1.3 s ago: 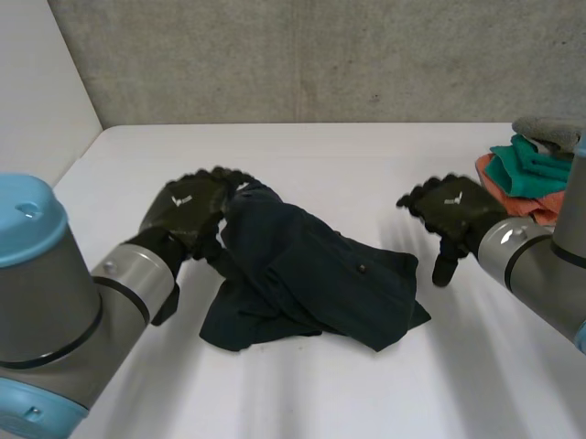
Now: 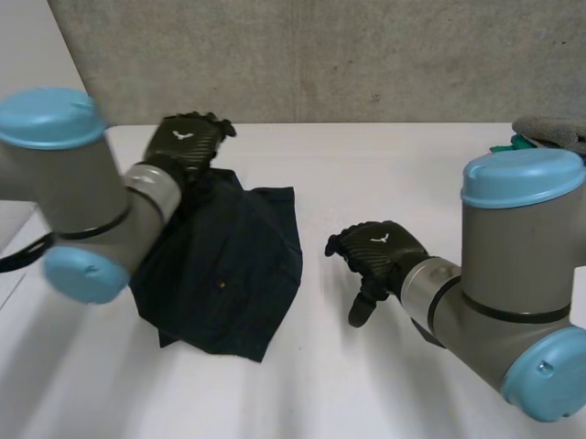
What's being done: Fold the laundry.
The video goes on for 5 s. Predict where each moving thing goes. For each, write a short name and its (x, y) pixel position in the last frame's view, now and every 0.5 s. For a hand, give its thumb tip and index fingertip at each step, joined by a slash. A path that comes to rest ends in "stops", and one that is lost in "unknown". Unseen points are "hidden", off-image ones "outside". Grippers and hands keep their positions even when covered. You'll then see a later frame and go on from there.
dark shorts: (220, 265) (217, 265) (219, 263) (233, 233) (289, 233) (314, 252) (316, 261) (316, 250) (321, 205) (328, 152) (307, 64)
left robot hand: (203, 206)/(233, 134) (172, 260)/(195, 194) (154, 300)/(171, 243) (186, 249)/(194, 210) (196, 161)/(200, 139) (203, 182)/(212, 131) (203, 304)/(226, 237) (214, 316)/(231, 277) (206, 196)/(216, 169) (191, 63)/(198, 43) (169, 50)/(181, 27)
right robot hand: (355, 322)/(328, 253) (296, 344)/(268, 288) (265, 339)/(237, 295) (346, 197)/(332, 169) (393, 118)/(385, 99) (424, 186)/(399, 143) (431, 304)/(393, 248) (415, 301)/(392, 267) (433, 197)/(418, 174) (461, 82)/(450, 66) (472, 48)/(462, 29)

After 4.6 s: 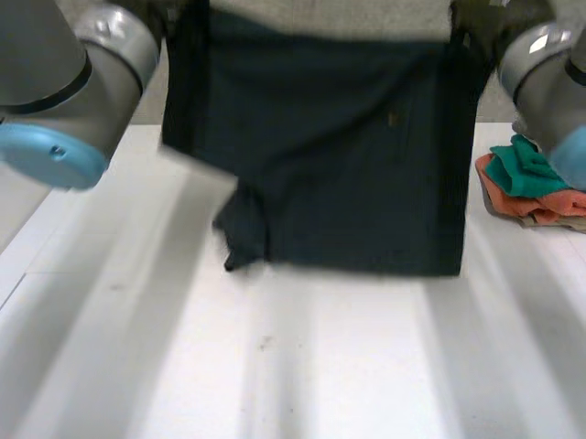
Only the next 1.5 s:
dark shorts: (330, 142) (309, 101) (319, 266) (330, 334)
left robot hand: (188, 37)/(194, 18) (179, 105)/(193, 80) (220, 343)/(239, 311) (220, 416)/(236, 384)
right robot hand: (467, 59)/(456, 44) (467, 97)/(456, 77) (455, 315)/(436, 289) (481, 398)/(451, 366)

